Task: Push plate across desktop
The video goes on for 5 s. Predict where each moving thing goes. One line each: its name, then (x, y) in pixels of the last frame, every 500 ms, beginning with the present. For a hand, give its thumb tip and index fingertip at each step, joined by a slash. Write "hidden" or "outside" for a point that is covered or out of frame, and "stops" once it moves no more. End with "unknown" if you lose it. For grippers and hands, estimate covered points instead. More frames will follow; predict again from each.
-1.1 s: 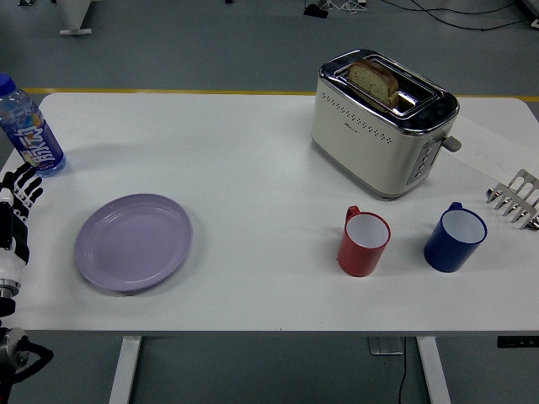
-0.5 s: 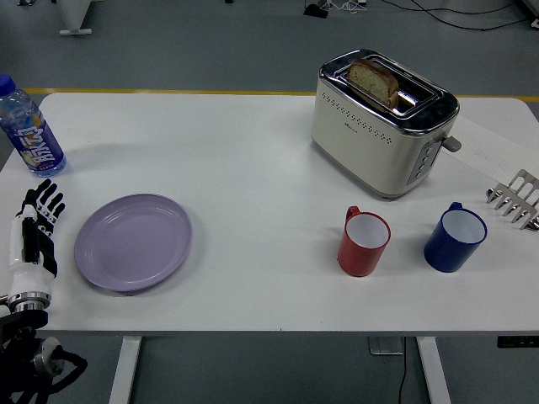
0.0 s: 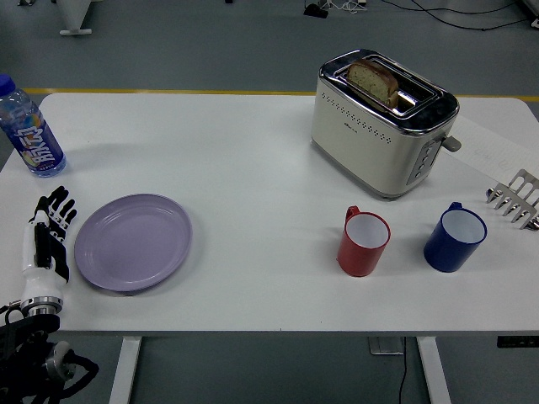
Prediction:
purple plate: (134, 242) (143, 240) (160, 236) (177, 237) (200, 240) (222, 247) (241, 254) (259, 261) (276, 268) (287, 273) (287, 273)
black and white robot hand: (44, 198)/(62, 188) (66, 197)/(84, 187) (82, 196)/(102, 185) (102, 199)/(122, 189) (126, 199)/(147, 190) (149, 201)/(171, 192) (170, 205)/(193, 197) (188, 205)/(213, 198) (203, 208)/(229, 202) (202, 205)/(228, 199) (141, 176)/(166, 167)

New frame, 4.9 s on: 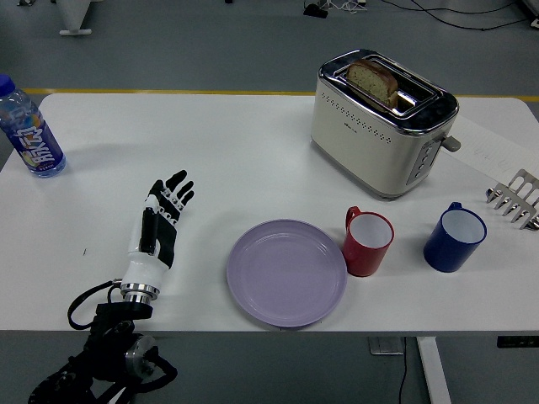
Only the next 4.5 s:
black and white robot hand: (159, 182)/(184, 173) (69, 153)/(94, 144) (23, 159)/(61, 144) (5, 165)/(48, 148) (3, 168)/(46, 152) (3, 170)/(45, 156) (2, 169)/(43, 154) (1, 169)/(41, 153) (2, 169)/(42, 155) (3, 169)/(45, 157)

